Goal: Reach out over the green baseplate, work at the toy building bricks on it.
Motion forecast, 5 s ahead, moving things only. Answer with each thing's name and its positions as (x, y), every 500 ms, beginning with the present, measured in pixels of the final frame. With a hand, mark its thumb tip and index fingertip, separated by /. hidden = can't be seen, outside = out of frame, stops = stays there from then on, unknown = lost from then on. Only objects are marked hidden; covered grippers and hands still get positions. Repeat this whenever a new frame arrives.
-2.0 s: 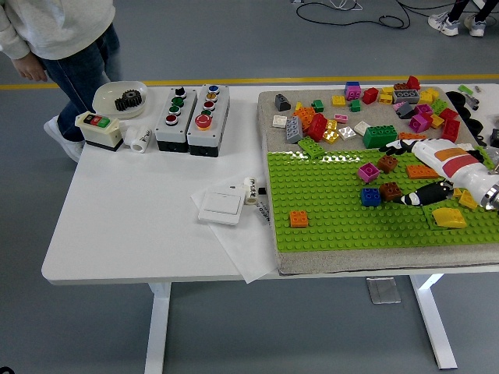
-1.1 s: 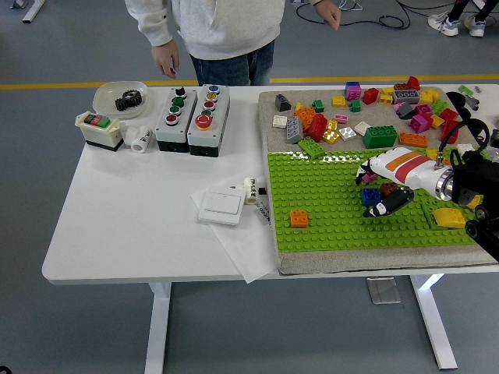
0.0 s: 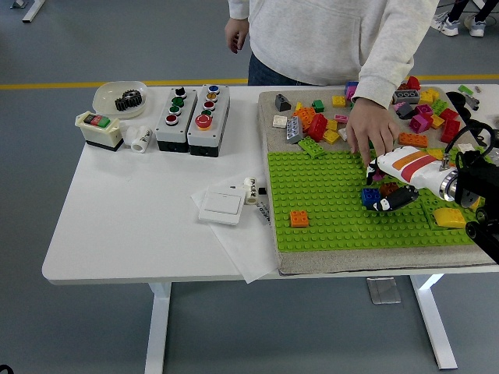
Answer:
blue square brick: (370, 197) (370, 197) (370, 197) (371, 197) (372, 197) (370, 196) (365, 192) (359, 198) (355, 203) (351, 212) (352, 221)
pink square brick: (374, 172) (366, 162) stops
white robot hand: (366, 207)/(368, 184) (368, 210)/(371, 188) (366, 206)/(371, 188) (365, 205)/(372, 188) (367, 206)/(374, 188) (365, 205)/(372, 188) (360, 201)/(366, 184) (356, 207)/(359, 189) (352, 212)/(354, 192) (348, 221)/(349, 203) (349, 229)/(351, 210)
human hand on the left: (240, 47)/(235, 53) (239, 51)/(235, 56) (216, 70)/(228, 74) (195, 84)/(208, 90) (187, 84)/(201, 91) stops
human hand on the right: (353, 151)/(367, 165) (348, 137)/(354, 151) (378, 76)/(382, 79) (379, 71)/(387, 71) (365, 84)/(376, 85) (366, 86)/(380, 87) stops

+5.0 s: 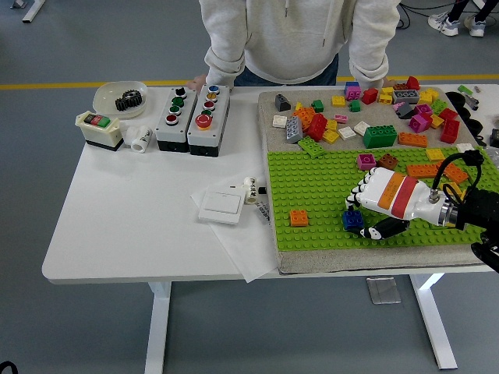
white robot hand: (349, 229)/(351, 210) (351, 233)/(351, 213) (349, 232)/(349, 212) (349, 234)/(349, 213) (350, 235)/(348, 213) (351, 234)/(346, 212) (351, 236)/(344, 210) (355, 238)/(345, 207) (366, 240)/(357, 205) (365, 251)/(358, 219) (356, 259)/(350, 227)
human hand on the right: (366, 86)/(380, 87) (366, 86)/(380, 87) (366, 86)/(380, 87) (366, 86)/(380, 87) (366, 86)/(380, 87) (368, 82)/(379, 86) (366, 76)/(366, 95) (325, 122)/(339, 150) stops

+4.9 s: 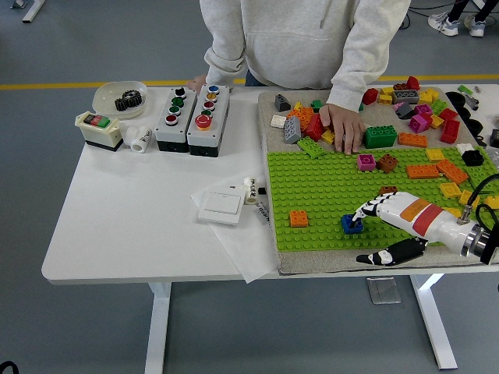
white robot hand: (357, 259)/(351, 227) (353, 260)/(348, 229) (351, 261)/(346, 231) (349, 263)/(344, 233) (353, 250)/(348, 220) (376, 215)/(374, 183) (389, 199)/(388, 168) (388, 208)/(388, 180) (385, 205)/(389, 184) stops
human hand on the left: (186, 84)/(201, 91) (186, 84)/(201, 91) (186, 84)/(201, 91) (186, 84)/(201, 91) (189, 84)/(203, 91) (205, 84)/(215, 88) (204, 85)/(213, 88) (191, 85)/(205, 91) stops

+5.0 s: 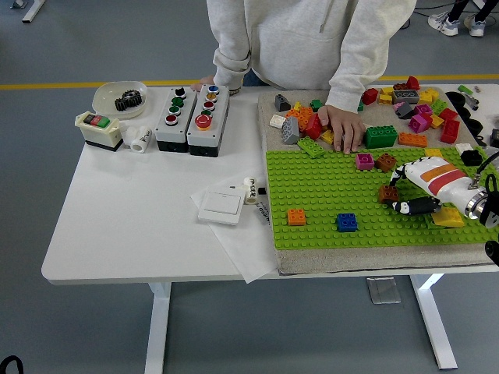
brown square brick: (388, 194) (388, 194) (386, 194) (382, 196) (378, 211) (373, 218) (370, 221) stops
white robot hand: (384, 202)/(391, 186) (384, 202)/(391, 186) (382, 202)/(390, 186) (379, 204)/(386, 188) (377, 219)/(380, 202) (373, 227)/(374, 209) (369, 229)/(370, 211) (366, 230)/(366, 211) (364, 230)/(365, 211) (365, 233)/(363, 211) (364, 231)/(360, 206)

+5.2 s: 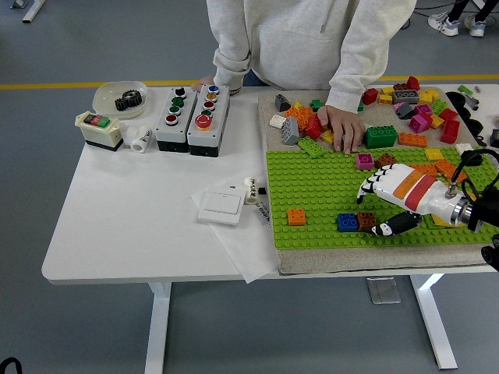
white robot hand: (363, 230)/(359, 203) (363, 231)/(358, 203) (364, 230)/(359, 200) (367, 240)/(363, 209) (365, 252)/(361, 221) (361, 258)/(357, 226) (360, 259)/(356, 227) (361, 258)/(357, 226) (364, 258)/(360, 226) (363, 261)/(359, 229) (361, 261)/(357, 230)

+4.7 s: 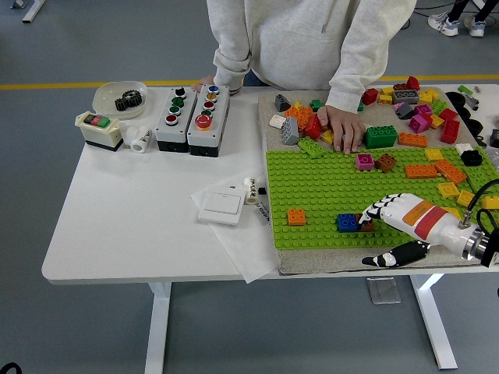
pink square brick: (364, 161) (364, 161) (364, 161) (362, 158) (354, 174) (353, 181) (353, 184) (350, 185) stops
brown square brick: (385, 162) (385, 162) (385, 162) (385, 160) (379, 177) (379, 180) (380, 181) stops
white robot hand: (362, 261)/(358, 229) (361, 262)/(357, 230) (362, 254)/(358, 223) (377, 215)/(380, 186) (389, 193)/(396, 168) (393, 195)/(398, 170) (394, 199)/(397, 174) (390, 197)/(393, 172) (385, 196)/(388, 170) (384, 192)/(386, 164) (381, 193)/(385, 168)
human hand on the left: (191, 86)/(205, 91) (191, 86)/(205, 91) (274, 71)/(273, 80) (349, 133)/(356, 145) (356, 165)/(357, 178) (354, 171)/(354, 184) (353, 175)/(352, 187) (285, 90)/(279, 99) outside outside outside
human hand on the right: (324, 124)/(337, 150) (324, 124)/(337, 150) (335, 100)/(344, 126) (371, 142)/(380, 158) (373, 168)/(386, 180) (375, 171)/(386, 183) (379, 171)/(390, 185) (380, 118)/(392, 127) (266, 45)/(275, 51) (95, 25)/(102, 34) outside

